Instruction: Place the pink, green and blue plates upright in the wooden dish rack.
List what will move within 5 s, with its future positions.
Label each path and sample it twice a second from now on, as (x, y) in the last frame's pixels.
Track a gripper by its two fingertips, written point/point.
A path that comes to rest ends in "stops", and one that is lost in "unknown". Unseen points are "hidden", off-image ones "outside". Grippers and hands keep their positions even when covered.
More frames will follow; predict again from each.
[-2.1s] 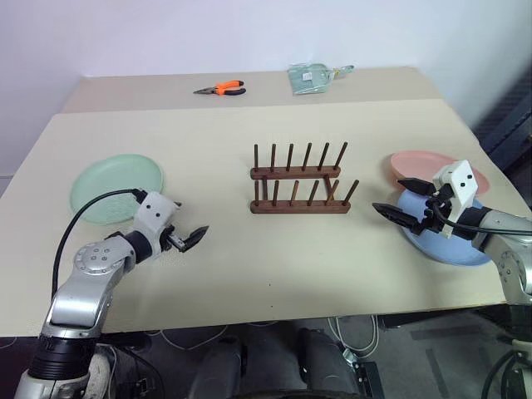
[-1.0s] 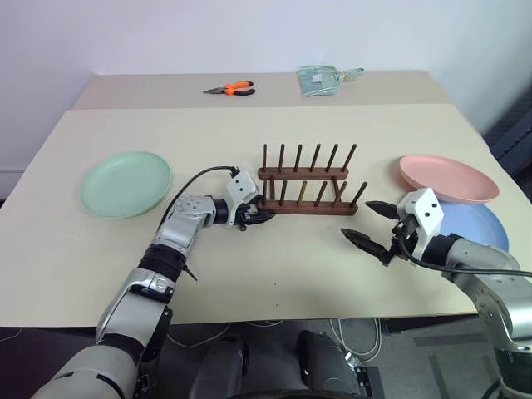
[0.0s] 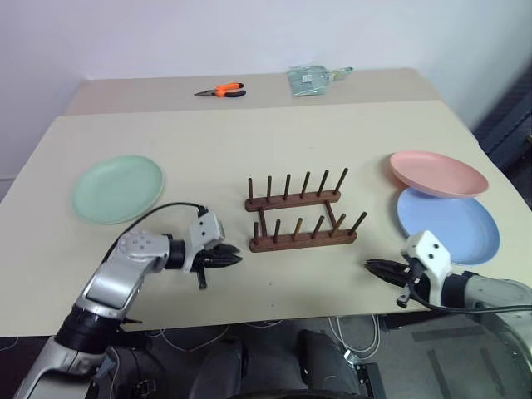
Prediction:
wooden dish rack: (302, 214) (306, 199) (303, 181) stops
pink plate: (445, 176) (445, 176) (445, 176) (446, 166) (423, 130) (378, 114) (355, 153) stops
green plate: (123, 186) (123, 186) (123, 186) (123, 186) (123, 186) (123, 186) (123, 186) (123, 186) (140, 169) (222, 96) (289, 80)
left gripper: (243, 259)/(240, 250) (274, 246)/(270, 240) (277, 227)/(271, 222) (285, 236)/(280, 229) (283, 240)/(279, 231) (281, 241)/(274, 230) (278, 244)/(266, 225) (93, 165)/(12, 168) (125, 188)/(120, 182) (178, 111)/(174, 102) (216, 87)/(208, 84)
right gripper: (364, 266)/(367, 261) (341, 234)/(344, 229) (379, 208)/(385, 200) (436, 192)/(446, 181) (416, 160)/(423, 153) (379, 126)/(390, 120) (363, 134)/(390, 121) (315, 129)/(346, 75) (271, 192)/(291, 147) (270, 184)/(285, 139) (279, 150)/(283, 132)

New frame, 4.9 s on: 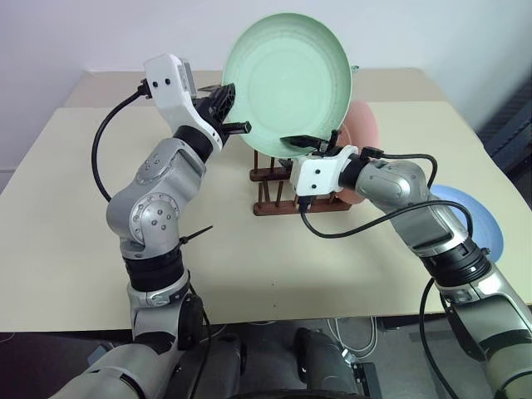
green plate: (287, 86) (299, 57) (298, 107) (309, 130) (312, 154) stops
blue plate: (453, 227) (453, 227) (453, 227) (453, 227) (453, 227) (453, 227) (462, 214) (405, 61) (278, 104) (271, 151) (269, 155)
left gripper: (234, 90)/(233, 83) (143, 78)/(109, 89) (254, 246)/(238, 222) (266, 250)/(249, 225) (272, 249)/(254, 224) (283, 253)/(268, 225) (284, 252)/(269, 224) (269, 245)/(254, 220) (253, 238)/(236, 216) (251, 238)/(233, 216) (233, 229)/(213, 211)
right gripper: (278, 160)/(280, 139) (283, 112)/(295, 106) (298, 118)/(304, 116) (306, 122)/(312, 120) (350, 81)/(378, 59) (397, 234)/(429, 211) (424, 221)/(434, 213) (387, 58)/(394, 56) (279, 65)/(285, 63) (293, 96)/(303, 91) (385, 104)/(408, 87)

